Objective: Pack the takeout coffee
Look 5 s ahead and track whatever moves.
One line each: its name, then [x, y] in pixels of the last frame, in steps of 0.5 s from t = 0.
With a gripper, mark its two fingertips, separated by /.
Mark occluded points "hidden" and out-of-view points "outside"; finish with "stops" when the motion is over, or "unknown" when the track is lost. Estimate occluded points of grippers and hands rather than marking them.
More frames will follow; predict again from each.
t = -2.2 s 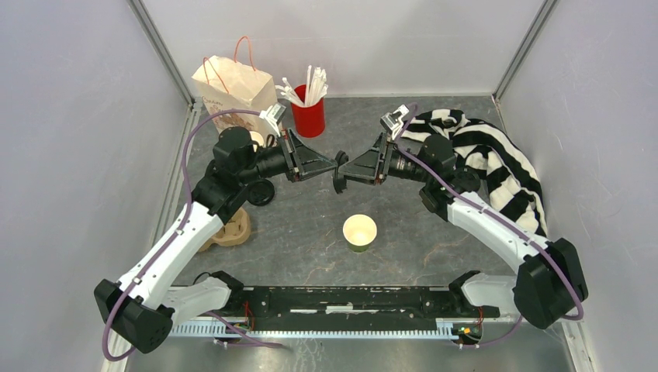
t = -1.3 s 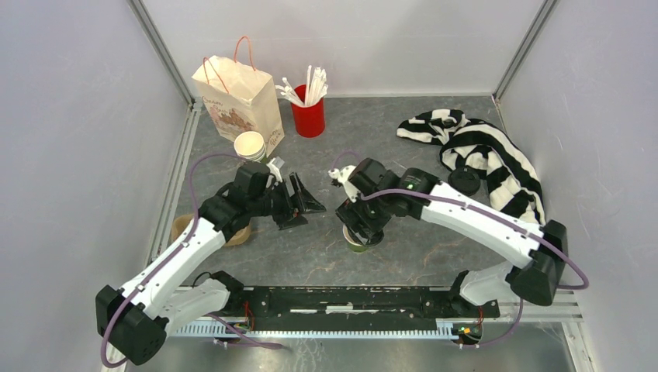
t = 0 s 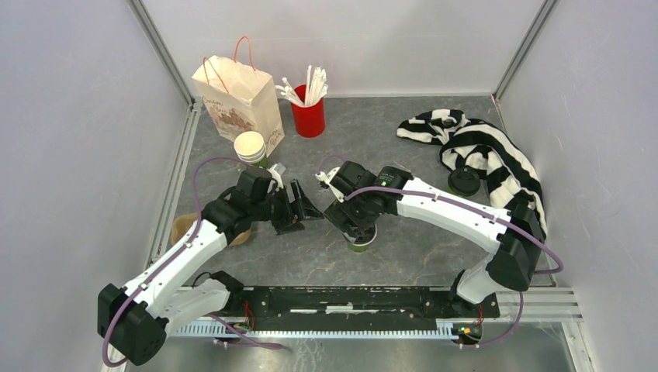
robot's left gripper: [305, 226]/[322, 216] [307, 226]/[324, 216] [330, 228]/[346, 218] [345, 230]/[357, 224] [352, 230]/[361, 226] [348, 232]/[360, 227] [349, 232]/[359, 228] [349, 233]/[357, 230] [348, 234]/[355, 231] [342, 240]/[354, 235] [337, 245]/[354, 239]
robot's right gripper: [349, 237]/[368, 215] [350, 236]/[370, 213] [366, 215]/[388, 209] [363, 229]/[381, 229] [365, 230]/[382, 228] [370, 228]/[386, 226] [370, 228]/[380, 227] [372, 235]/[379, 233] [373, 231]/[380, 230] [373, 229]/[383, 228] [372, 230]/[385, 227]

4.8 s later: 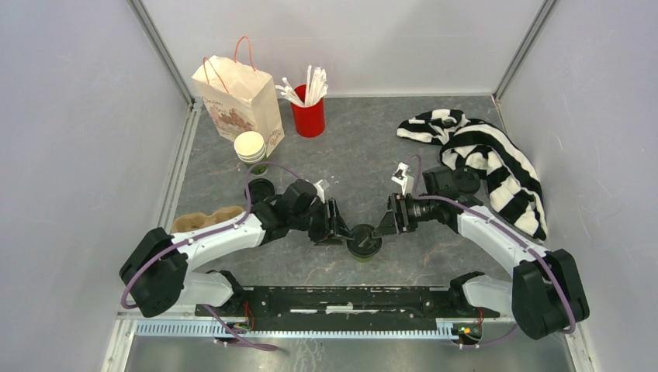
robot's left gripper: [343, 242]/[354, 237] [341, 235]/[359, 228] [347, 237]/[361, 233] [343, 244]/[352, 242] [337, 242]/[355, 236] [338, 239]/[350, 236] [333, 245]/[345, 241] [326, 235]/[334, 231] [330, 239]/[336, 236] [331, 241]/[337, 238] [325, 249]/[331, 246]
robot's right gripper: [372, 235]/[381, 233] [375, 241]/[388, 237] [372, 245]/[381, 244] [372, 250]/[378, 249] [365, 234]/[377, 230] [364, 243]/[374, 240] [364, 242]/[371, 239] [362, 237]/[373, 234] [360, 238]/[369, 236] stops

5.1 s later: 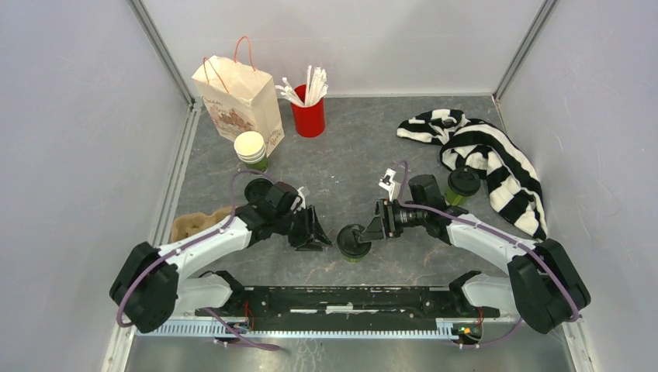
robot's left gripper: [323, 248]/[331, 244] [330, 238]/[339, 234] [332, 238]/[338, 235] [332, 238]/[337, 236] [327, 240]/[337, 237] [337, 228]/[348, 223] [336, 242]/[344, 239] [333, 236]/[344, 231] [332, 232]/[339, 227] [328, 238]/[338, 231] [327, 235]/[333, 231]
robot's right gripper: [359, 240]/[366, 238] [359, 240]/[366, 238] [359, 240]/[365, 238] [359, 240]/[365, 238] [358, 239]/[365, 236] [357, 234]/[366, 229] [344, 224]/[353, 218] [357, 222]/[368, 215] [360, 224]/[366, 222] [361, 230]/[365, 229] [362, 231]/[367, 230]

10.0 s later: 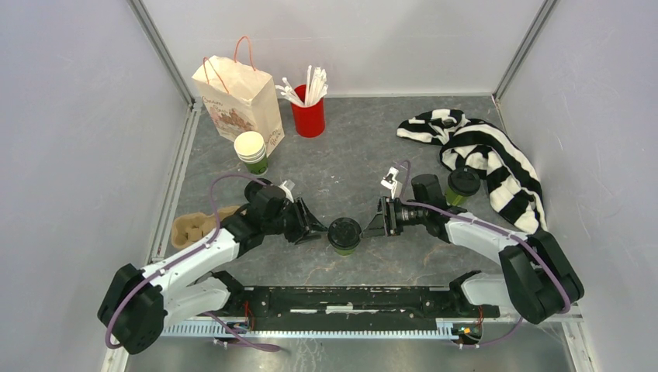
black plastic lid: [344, 232] [344, 232] [343, 232] [345, 230] [345, 231] [346, 231] [348, 229] [366, 214] [408, 184] [425, 173] [425, 173]
green paper cup: [344, 237] [344, 237] [343, 237] [345, 235] [345, 235] [346, 236] [348, 234] [366, 220] [406, 193] [422, 182] [422, 182]
robot's left gripper: [321, 235]/[328, 230] [323, 232]/[328, 229] [322, 232]/[327, 229] [315, 231]/[327, 225] [297, 214]/[317, 207] [290, 216]/[310, 208] [288, 219]/[309, 210] [289, 221]/[311, 213] [291, 222]/[312, 214] [291, 214]/[313, 206] [295, 210]/[318, 203]
robot's right gripper: [360, 236]/[366, 236] [360, 238]/[365, 238] [359, 240]/[365, 240] [357, 227]/[371, 222] [336, 227]/[356, 207] [336, 239]/[355, 216] [335, 240]/[352, 218] [365, 206]/[386, 192] [408, 172]/[432, 168] [409, 174]/[437, 168] [409, 170]/[438, 164]

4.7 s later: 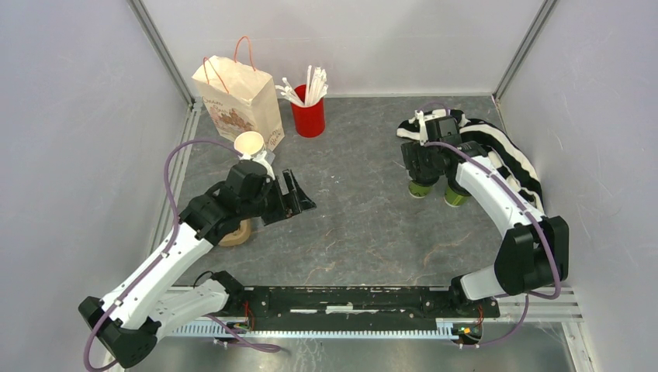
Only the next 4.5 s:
robot's left gripper: [292, 213]/[314, 205] [299, 198]/[322, 191] [281, 146]/[304, 137] [253, 114]/[277, 104] [216, 192]/[233, 179] [213, 233]/[218, 222] [211, 251]/[216, 239] [212, 241]/[215, 234] stops
robot's right gripper: [410, 175]/[438, 169] [407, 168]/[435, 162] [394, 168]/[420, 160] [390, 156]/[416, 148] [380, 163]/[404, 153] [371, 173]/[394, 160] [370, 192]/[392, 172] stops

